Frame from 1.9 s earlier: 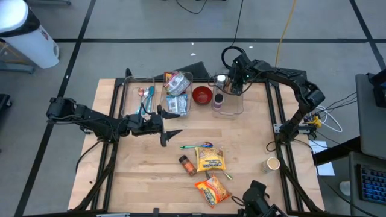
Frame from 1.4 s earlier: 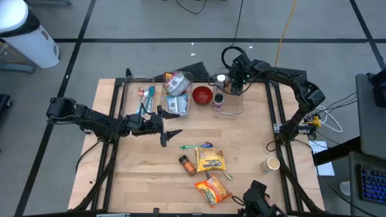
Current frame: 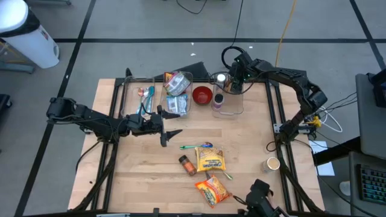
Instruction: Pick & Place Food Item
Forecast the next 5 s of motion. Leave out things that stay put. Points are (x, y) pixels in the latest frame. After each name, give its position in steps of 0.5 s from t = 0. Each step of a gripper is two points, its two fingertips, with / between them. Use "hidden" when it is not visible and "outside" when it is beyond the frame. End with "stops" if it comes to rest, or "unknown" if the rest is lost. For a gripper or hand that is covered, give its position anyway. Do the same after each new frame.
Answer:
robot's left gripper: (181, 116)/(182, 130) (180, 116)/(182, 130) (182, 121)/(182, 136) (181, 123)/(181, 139) (177, 113)/(179, 130) (173, 98)/(178, 114) (188, 91)/(190, 106) (194, 96)/(195, 111) (197, 115)/(196, 129) (196, 131)/(195, 146) (189, 139)/(191, 153)
robot's right gripper: (232, 84)/(237, 75) (228, 82)/(234, 72) (221, 106)/(223, 95) (220, 133)/(221, 118) (216, 132)/(218, 117) (216, 113)/(221, 99) (215, 104)/(219, 90) (213, 105)/(215, 92) (211, 115)/(212, 103) (206, 144)/(205, 132) (212, 165)/(209, 151)

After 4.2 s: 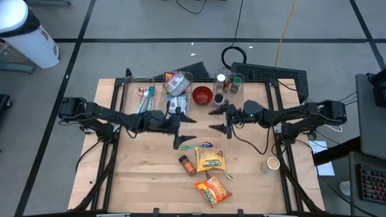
robot's left gripper: (197, 122)/(196, 137) (194, 138)/(193, 153) (188, 141)/(190, 155) (190, 138)/(194, 151) (190, 133)/(193, 145) (190, 128)/(193, 140) (195, 135)/(196, 146) (200, 143)/(199, 154) (199, 146)/(198, 153) (200, 147)/(199, 150) (202, 148)/(202, 148)
robot's right gripper: (209, 126)/(208, 114) (207, 153)/(206, 140) (214, 167)/(211, 153) (213, 166)/(212, 151) (210, 154)/(210, 140) (207, 142)/(207, 129) (205, 134)/(207, 122) stops

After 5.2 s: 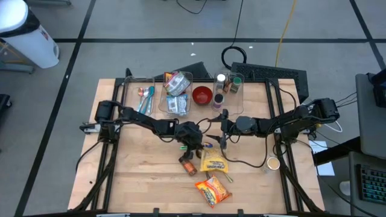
yellow ramen packet: (213, 160) (215, 160) (215, 159) (214, 158) (214, 156) (214, 152) (210, 140) (205, 125) (205, 120) stops
robot's left gripper: (203, 149)/(203, 149) (205, 148)/(205, 148) (209, 147)/(209, 147) (210, 143)/(210, 143) (212, 142)/(212, 142) (213, 141)/(212, 142) (212, 125)/(212, 131) (203, 109)/(207, 118) (203, 109)/(208, 118) (203, 108)/(207, 116) (204, 111)/(206, 114)
robot's right gripper: (206, 135)/(207, 122) (209, 143)/(208, 131) (213, 147)/(210, 136) (214, 150)/(210, 139) (213, 148)/(211, 142) (212, 144)/(212, 144) (210, 132)/(210, 132) (207, 120)/(207, 120) (207, 113)/(207, 113) stops

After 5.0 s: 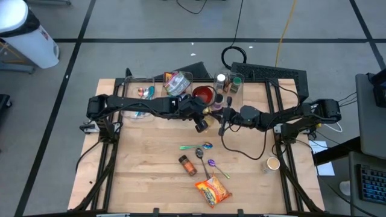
yellow ramen packet: (206, 119) (206, 119) (206, 119) (206, 119) (205, 119) (205, 119) (205, 119) (206, 117) (205, 115) (205, 115) (201, 113)

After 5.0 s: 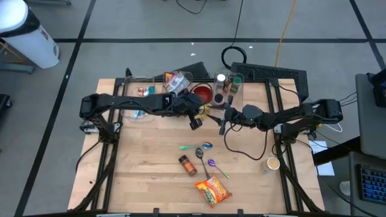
yellow ramen packet: (201, 113) (182, 93) (174, 86) (174, 96) (175, 100) (176, 101) stops
robot's left gripper: (202, 108)/(202, 108) (181, 88)/(181, 89) (173, 83)/(173, 83) (171, 91)/(171, 91) (175, 93)/(175, 93) (179, 94)/(181, 96) (180, 91)/(185, 98) (175, 88)/(182, 95) (176, 92)/(181, 99) (173, 79)/(179, 86) (189, 91)/(192, 100)

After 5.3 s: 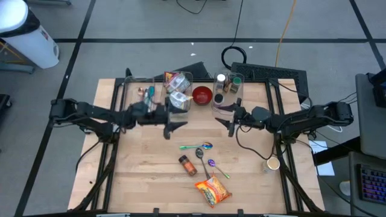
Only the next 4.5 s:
iridescent green-handled spoon: (197, 146) (197, 146) (197, 146) (196, 144) (195, 140) (192, 133) (190, 126) (188, 120) (189, 116) (189, 115)
robot's left gripper: (188, 111)/(188, 121) (185, 115)/(184, 126) (184, 115)/(184, 126) (182, 115)/(182, 127) (180, 112)/(181, 123) (178, 102)/(180, 113) (177, 104)/(179, 114) (182, 108)/(183, 118) (187, 111)/(188, 121) (186, 109)/(187, 119)
robot's right gripper: (215, 118)/(218, 108) (214, 127)/(215, 116) (205, 146)/(203, 135) (205, 147)/(205, 137) (204, 139)/(204, 131) (202, 129)/(202, 128) (199, 121)/(199, 121) (197, 116)/(197, 116) (198, 113)/(198, 113) (196, 111)/(196, 111)

